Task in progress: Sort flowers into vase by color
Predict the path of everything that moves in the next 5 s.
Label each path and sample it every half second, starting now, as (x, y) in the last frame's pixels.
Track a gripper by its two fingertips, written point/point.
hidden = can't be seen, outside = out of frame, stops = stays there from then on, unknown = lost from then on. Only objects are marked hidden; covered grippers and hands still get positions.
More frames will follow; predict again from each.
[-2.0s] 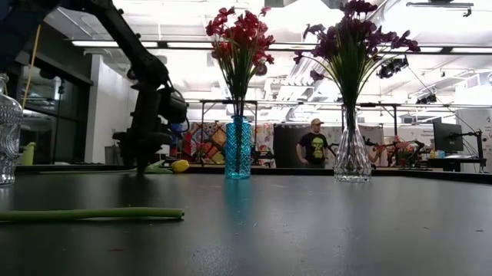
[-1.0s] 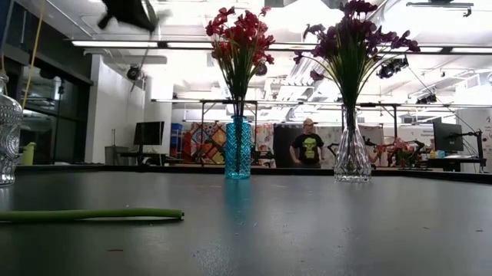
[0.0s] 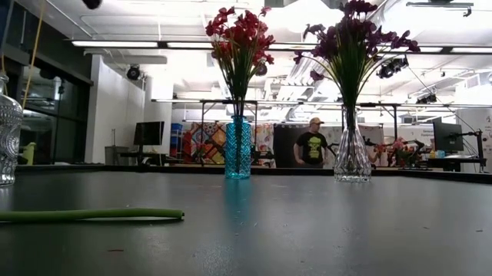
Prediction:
yellow tulip with leaves: hidden (22, 27) (21, 34) (17, 29) (25, 32) (34, 33) (45, 31) (20, 27) (23, 31) (32, 35) (25, 32)
left gripper: outside (23, 12)/(26, 14) (30, 11)/(33, 14) (26, 11)/(29, 14) (28, 21)/(32, 25) (32, 28)/(36, 31) (36, 31)/(40, 35) (20, 15)/(25, 19) (25, 10)/(38, 16) (35, 9)/(58, 17) outside

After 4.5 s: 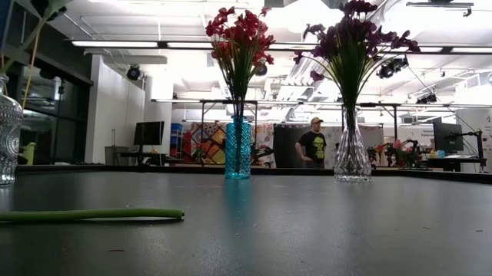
yellow tulip with leaves: (32, 35) (25, 32) (18, 28) (23, 29) (30, 30) (35, 31) stops
left gripper: (35, 9)/(58, 17) outside outside outside outside outside outside outside (188, 24)/(182, 40) (187, 29)/(180, 45) (187, 32)/(180, 47)

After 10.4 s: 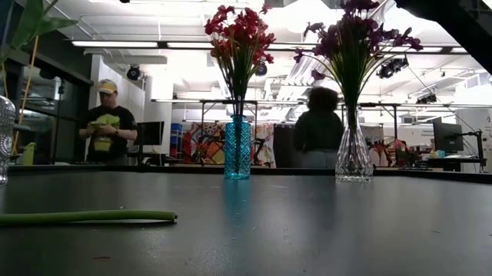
yellow tulip with leaves: (82, 216) (82, 216) (82, 216) (82, 216) (82, 216) (82, 216) (82, 216) (82, 216) (81, 217) (88, 185) (101, 130)
right gripper: outside outside outside (163, 25)/(187, 5) (166, 52)/(185, 19) outside (9, 34)/(31, 4) outside outside outside (106, 125)/(94, 118)

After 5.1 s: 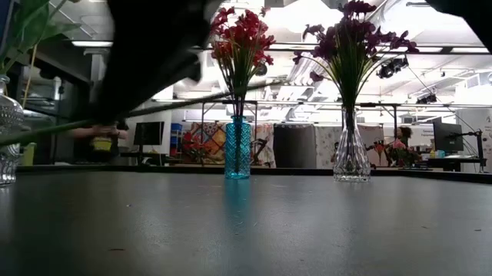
yellow tulip with leaves: (104, 120) (231, 84) (307, 63) hidden hidden hidden hidden hidden hidden hidden hidden
right gripper: (106, 125)/(94, 118) (277, 69)/(268, 62) (379, 36)/(373, 29) outside outside outside outside outside outside outside outside

